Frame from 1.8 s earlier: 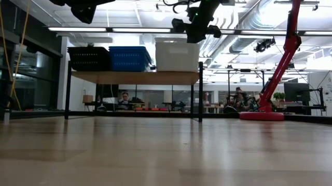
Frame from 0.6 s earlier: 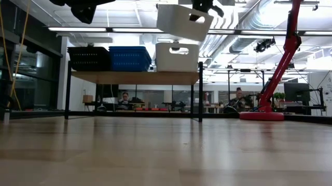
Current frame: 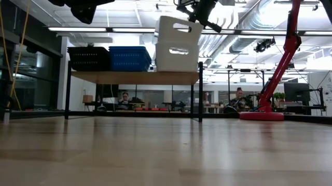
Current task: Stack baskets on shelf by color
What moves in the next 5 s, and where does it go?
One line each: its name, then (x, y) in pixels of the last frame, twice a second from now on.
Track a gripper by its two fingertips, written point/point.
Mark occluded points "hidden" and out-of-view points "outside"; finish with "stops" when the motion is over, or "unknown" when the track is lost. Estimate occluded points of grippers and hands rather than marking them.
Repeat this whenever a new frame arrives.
white plastic basket: (178, 34) (180, 36) (179, 41) (178, 45) (178, 47) (177, 49) (177, 50) (177, 50) (175, 50) stops
robot's left gripper: outside outside outside outside outside (112, 5)/(112, 5) outside (149, 15)/(149, 15) (138, 4)/(138, 4) outside outside
robot's right gripper: (187, 39)/(187, 39) (191, 43)/(191, 43) (190, 50)/(190, 50) (189, 54)/(189, 54) (182, 49)/(188, 52) (207, 46)/(210, 45) (220, 48)/(220, 48) (204, 55)/(204, 55) (197, 49)/(197, 49) (198, 39)/(198, 39) (205, 32)/(205, 32)

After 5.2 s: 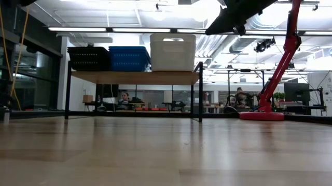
white plastic basket: (173, 56) (173, 56) (173, 56) (173, 56) (173, 56) (173, 56) (172, 56) (168, 55) stops
white plastic basket: (173, 49) (173, 49) (173, 49) (173, 49) (173, 49) (173, 49) (172, 49) (168, 48) stops
white plastic basket: hidden hidden hidden hidden (75, 5) (139, 7) (162, 17) (165, 23) (168, 27) (173, 30) (178, 32)
robot's left gripper: (13, 2)/outside outside outside outside outside outside (165, 2)/(165, 2) (169, 11)/(169, 11) (169, 10)/(169, 12) (169, 5)/(169, 7) outside

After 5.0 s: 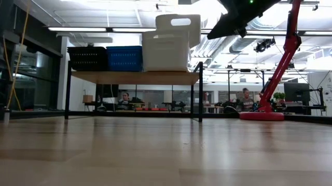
white plastic basket: (178, 32) (178, 32) (178, 32) (178, 32) (179, 32) (176, 37) (173, 42) hidden hidden hidden hidden
robot's left gripper: outside outside (125, 21)/(125, 21) (138, 40)/(138, 40) (141, 43)/(141, 43) (142, 43)/(142, 43) (145, 40)/(145, 40) stops
robot's right gripper: (207, 37)/(207, 37) (203, 31)/(203, 31) (203, 31)/(203, 31) (203, 31)/(203, 31) (202, 34)/(202, 34) (199, 41)/(199, 41) (195, 34)/(195, 34) (199, 23)/(199, 23) (188, 12)/(188, 12) (176, 30)/(176, 30) (176, 30)/(176, 30)

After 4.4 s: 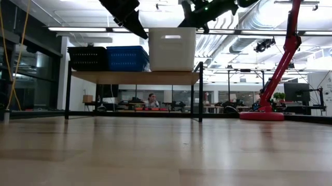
white plastic basket: hidden hidden hidden hidden hidden hidden hidden (178, 24) (186, 10) (182, 19) (182, 24)
robot's left gripper: (147, 39)/(147, 39) (147, 38)/(147, 38) (146, 29)/(146, 29) (146, 27)/(146, 27) (146, 27)/(146, 27) (138, 34)/(138, 34) (130, 38)/(130, 38) (123, 24)/(123, 24) stops
robot's right gripper: (177, 28)/(177, 28) (175, 32)/(175, 32) (182, 16)/(182, 16) (195, 24)/(199, 27) (194, 22)/(199, 26) (188, 32)/(194, 36) (190, 34)/(192, 35) (188, 17)/(188, 17) (195, 8)/(195, 8) (189, 27)/(189, 27) (195, 33)/(195, 33)

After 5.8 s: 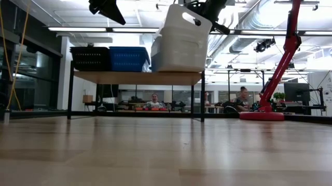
white plastic basket: (184, 28) (182, 35) (181, 39) (180, 39) (178, 39) (176, 38) stops
robot's left gripper: (125, 24)/(125, 24) (125, 24)/(125, 24) (138, 11)/(138, 11) (138, 6)/(138, 6) (124, 2)/(124, 2) (111, 6)/(111, 6) outside (100, 17)/(100, 17) (84, 35)/(84, 35) (82, 39)/(82, 39) (82, 40)/(82, 40)
robot's right gripper: (194, 43)/(194, 43) (190, 35)/(195, 38) (212, 24)/(215, 26) (231, 41)/(232, 41) (209, 49)/(209, 49) (202, 45)/(202, 45) (202, 36)/(202, 36) (204, 30)/(204, 30) (224, 21)/(224, 21) (249, 33)/(249, 33) (254, 37)/(254, 37)

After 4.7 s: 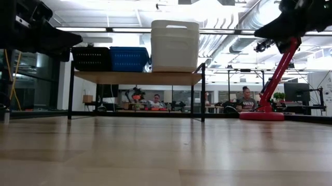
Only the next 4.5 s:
robot's right gripper: (254, 34)/(254, 34) (256, 38)/(256, 38) (259, 44)/(259, 44) stops

